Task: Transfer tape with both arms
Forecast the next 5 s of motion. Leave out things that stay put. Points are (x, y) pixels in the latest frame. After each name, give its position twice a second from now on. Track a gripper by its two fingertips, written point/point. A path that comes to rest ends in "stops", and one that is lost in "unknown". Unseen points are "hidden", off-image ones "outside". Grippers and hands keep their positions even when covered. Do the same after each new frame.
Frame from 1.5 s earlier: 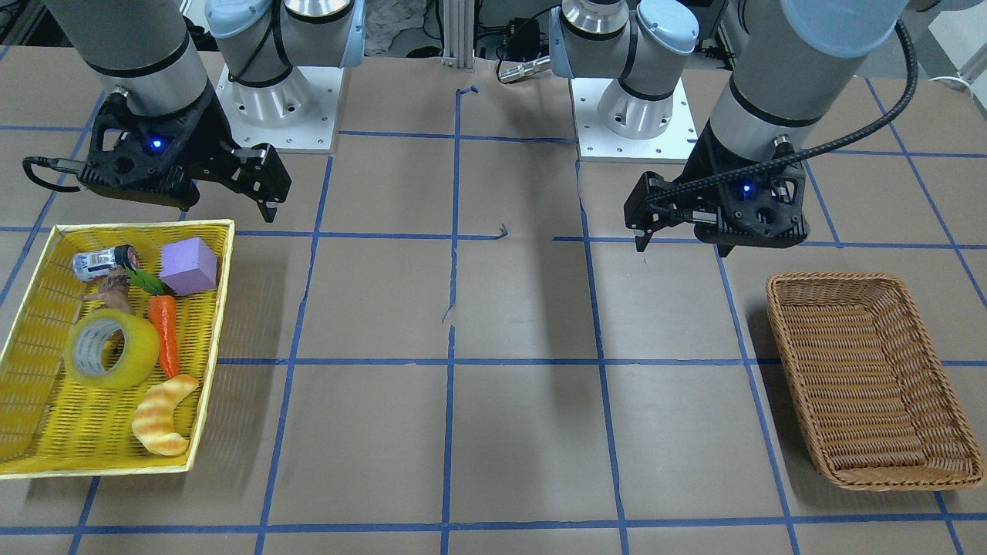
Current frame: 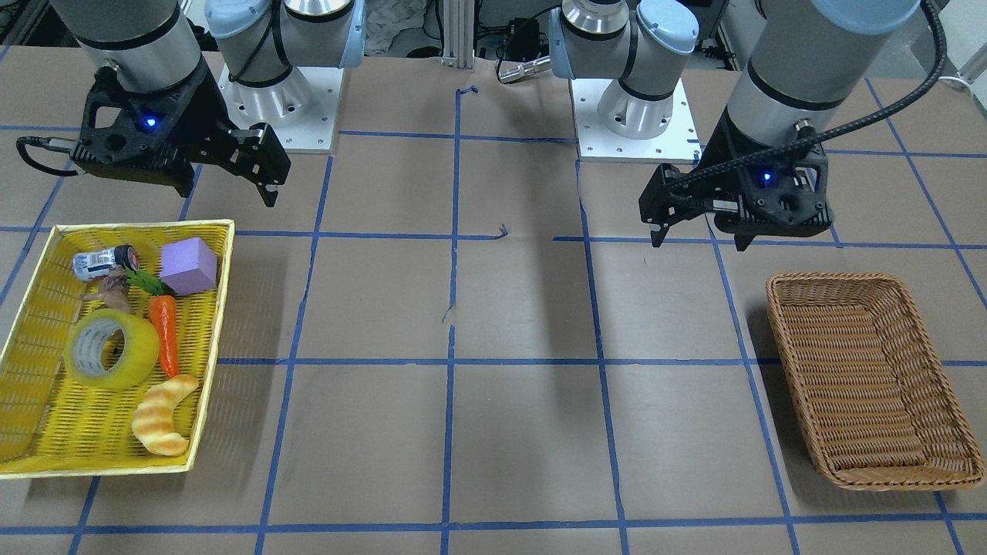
yellow tape roll: (111, 348) (111, 348) (111, 348) (111, 348) (111, 348) (111, 348) (100, 350) (84, 353) (68, 356) (217, 354) (387, 328)
robot's right gripper: (270, 202)/(192, 194) (268, 202)/(190, 193) (268, 202)/(191, 194) (204, 227)/(129, 212) (139, 299)/(63, 297) (132, 346)/(65, 346) (153, 350)/(95, 350) (145, 355)/(118, 353) (108, 362)/(94, 360) (241, 356)/(226, 351) (425, 330)/(412, 325)

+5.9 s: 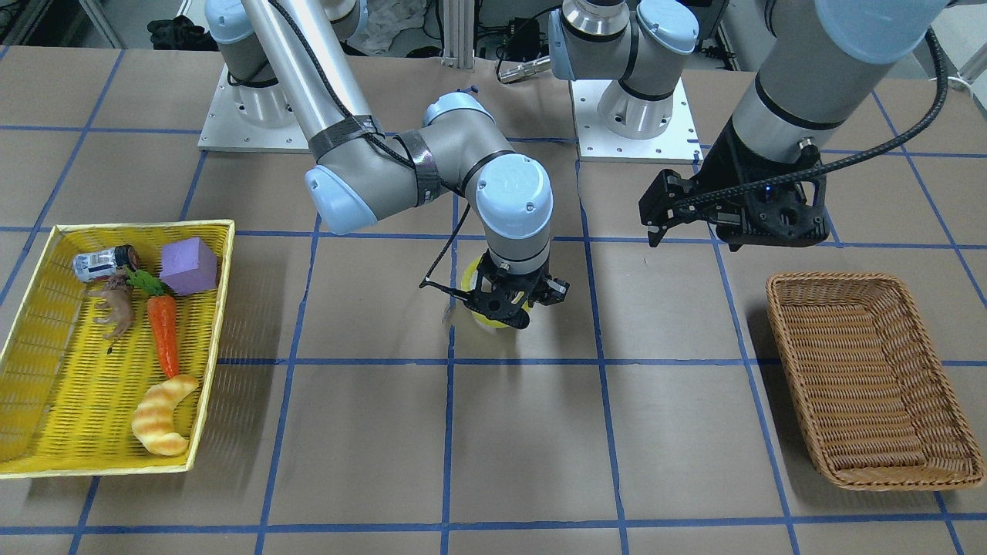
yellow tape roll: (497, 296) (501, 312) (501, 315) (501, 315) (501, 315) (501, 315) (501, 315) (506, 319) (544, 325) (674, 328) (804, 331)
robot's left gripper: (726, 245)/(654, 242) (723, 246)/(651, 243) (670, 249)/(604, 241) (581, 275)/(521, 265) (563, 300)/(509, 292) (559, 313)/(506, 306) (557, 325)/(506, 318) (546, 324)/(516, 321) (580, 326)/(567, 325) (727, 332)/(713, 331) (858, 333)/(844, 331)
robot's right gripper: (522, 294)/(510, 289) (527, 301)/(481, 284) (403, 307)/(342, 290) (296, 280)/(224, 271) (256, 241)/(180, 233) stops

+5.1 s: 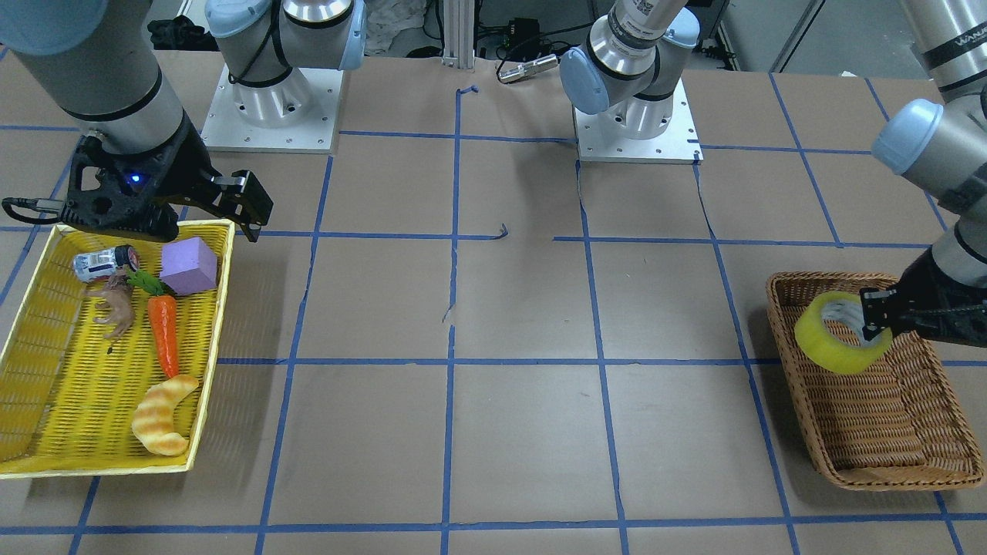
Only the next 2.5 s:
yellow tape roll: (842, 331) (855, 366) stops
robot's left gripper: (878, 338)/(864, 336) (906, 360)/(880, 358) (940, 362)/(876, 361) (856, 343)/(787, 347) (704, 269)/(635, 270) (685, 219)/(614, 219)

